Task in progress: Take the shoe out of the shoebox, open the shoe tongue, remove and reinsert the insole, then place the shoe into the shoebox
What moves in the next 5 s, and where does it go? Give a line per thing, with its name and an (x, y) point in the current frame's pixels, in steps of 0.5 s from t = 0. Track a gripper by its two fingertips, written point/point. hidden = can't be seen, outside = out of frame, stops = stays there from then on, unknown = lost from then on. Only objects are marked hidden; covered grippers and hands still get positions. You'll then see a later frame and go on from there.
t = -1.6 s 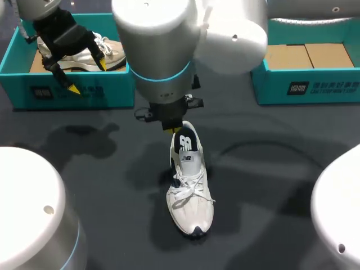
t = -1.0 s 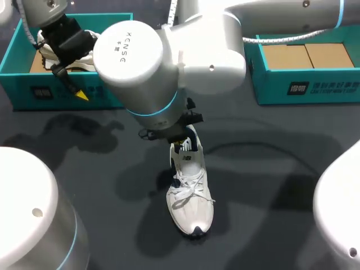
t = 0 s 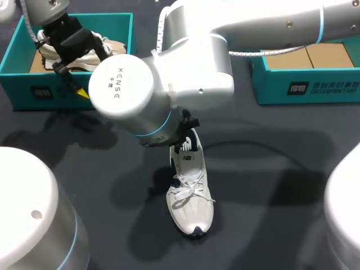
robot's right gripper: (179, 143)/(179, 143) (181, 146)/(181, 146) (186, 147)/(186, 147) (186, 149)/(186, 149) (188, 143)/(188, 143) (190, 146)/(190, 146) (195, 143)/(195, 143) (195, 152)/(196, 152) (195, 145)/(195, 145) (196, 153)/(196, 153) (193, 151)/(193, 151)

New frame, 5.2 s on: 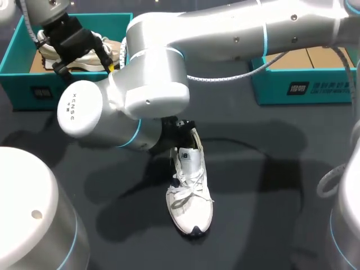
robot's right gripper: (192, 146)/(192, 146) (196, 153)/(196, 153) (190, 159)/(190, 159) (191, 148)/(192, 148) (188, 154)/(188, 154) (184, 157)/(188, 155) (174, 160)/(197, 152) (171, 160)/(201, 151) (173, 163)/(204, 154) (174, 164)/(206, 157) (173, 167)/(205, 160)

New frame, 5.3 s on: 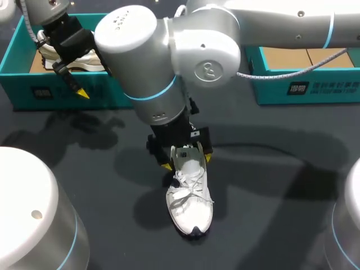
robot's right gripper: (172, 168)/(204, 160) (175, 171)/(209, 161) (181, 171)/(216, 162) (181, 169)/(202, 164) (174, 169)/(187, 167) (179, 165)/(188, 163) (184, 161)/(193, 159) (185, 162)/(191, 160) (180, 150)/(190, 146) (170, 146)/(191, 122) (179, 151)/(188, 123)

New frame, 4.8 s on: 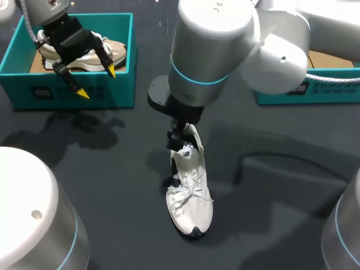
white sneaker: (190, 181) (190, 181) (190, 181) (190, 181) (190, 181) (190, 181) (183, 179) (181, 168) (191, 146) (206, 126) (229, 104)
robot's right gripper: (173, 149)/(186, 121) (183, 147)/(188, 117) (183, 144)/(184, 115) (186, 142)/(186, 114) (189, 142)/(188, 116) (188, 145)/(187, 124) (183, 139)/(183, 133) (183, 129)/(183, 124) (200, 97)/(200, 92) (206, 91)/(206, 86) (236, 46)/(235, 41)

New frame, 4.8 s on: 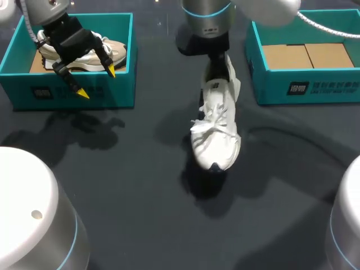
white sneaker: (217, 113) (246, 90) (273, 64) (289, 42) (297, 33) (324, 15) (333, 5) (324, 2) (315, 0) (313, 0) (319, 9)
robot's right gripper: (221, 66)/(220, 61) (253, 29)/(252, 24) (262, 23)/(261, 18) outside outside outside outside outside outside outside outside

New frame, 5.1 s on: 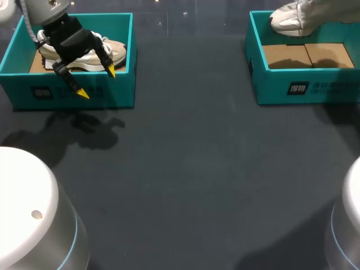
white sneaker: (321, 11) (323, 16) (325, 26) (324, 34) (321, 43) (318, 57) (316, 66) (314, 72) stops
robot's right gripper: outside outside outside outside outside outside outside (356, 68)/outside (353, 72)/(357, 70) (356, 68)/outside (351, 76)/(358, 73)

